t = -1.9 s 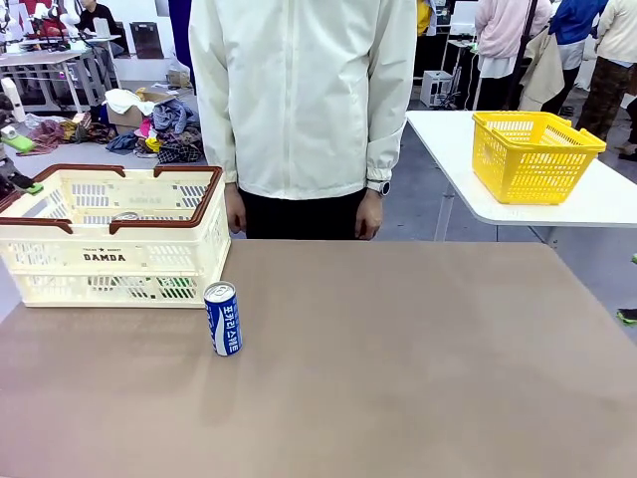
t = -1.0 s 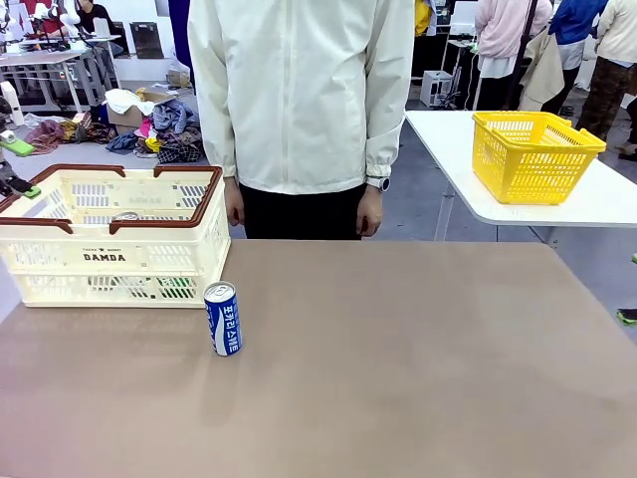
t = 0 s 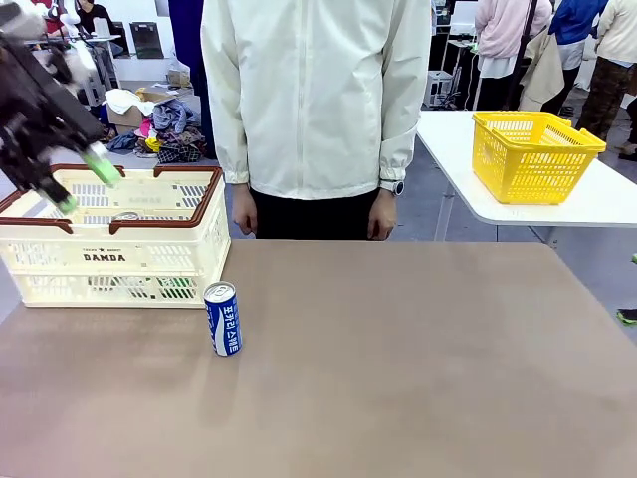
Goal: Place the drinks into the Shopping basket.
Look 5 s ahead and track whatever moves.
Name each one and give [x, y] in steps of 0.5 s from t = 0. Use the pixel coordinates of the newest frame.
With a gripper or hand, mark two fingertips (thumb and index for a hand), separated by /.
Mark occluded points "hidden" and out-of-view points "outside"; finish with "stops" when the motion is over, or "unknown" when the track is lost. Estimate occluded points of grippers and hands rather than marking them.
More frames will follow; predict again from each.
blue Pocari Sweat can: [223, 319] [223, 319] [223, 319] [223, 319] [223, 319] [223, 319] [223, 319] [223, 319] [225, 321] [225, 318] [162, 188]
robot's left gripper: [113, 183]/[77, 209] [232, 259]/[179, 272] [225, 256]/[172, 269] [256, 289]/[204, 294] [241, 304]/[190, 303] [241, 298]/[192, 297] [250, 309]/[202, 307] [249, 318]/[201, 316] [242, 319]/[212, 317] [242, 315]/[212, 312] [182, 195]/[149, 189]

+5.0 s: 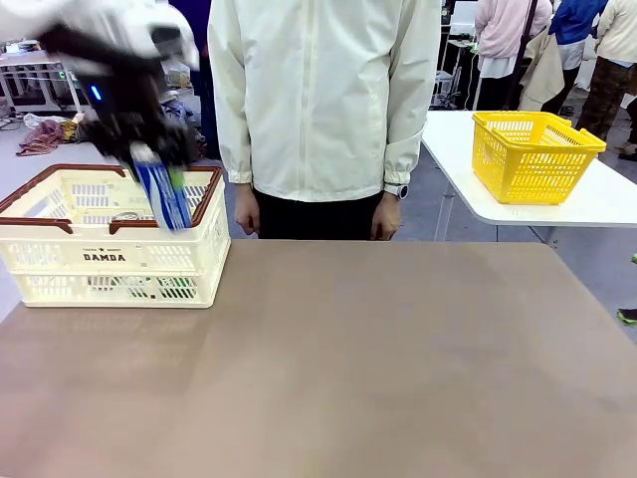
blue Pocari Sweat can: [162, 188] [150, 150] [179, 216] [180, 220] [177, 208] [173, 211] [173, 225] [173, 233] stops
robot's left gripper: [182, 195]/[149, 189] [165, 146]/[137, 149] [196, 213]/[171, 216] [197, 218]/[172, 221] [198, 213]/[173, 216] [183, 208]/[160, 212] [189, 223]/[166, 225] [186, 229]/[162, 230] [193, 217]/[154, 219] [157, 144]/[120, 156] [14, 105]/[19, 154]

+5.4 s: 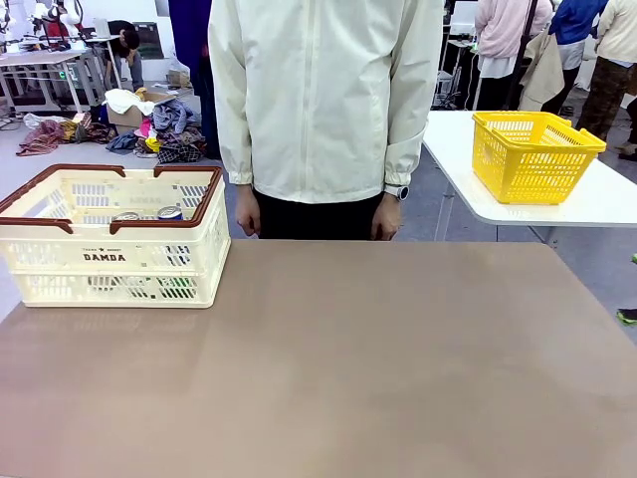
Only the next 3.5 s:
hand on the left: [259, 233]/[251, 235] [261, 228]/[253, 231] [263, 224]/[255, 227] [266, 219]/[258, 221] [266, 220]/[258, 222] [267, 220]/[259, 222] [268, 217]/[261, 219] [268, 212]/[261, 215]
hand on the right: [372, 238]/[380, 240] [373, 236]/[381, 238] [374, 234]/[381, 237] [373, 230]/[380, 234] [375, 228]/[382, 232] [378, 229]/[385, 232] [383, 233]/[389, 237] [386, 235]/[392, 239]

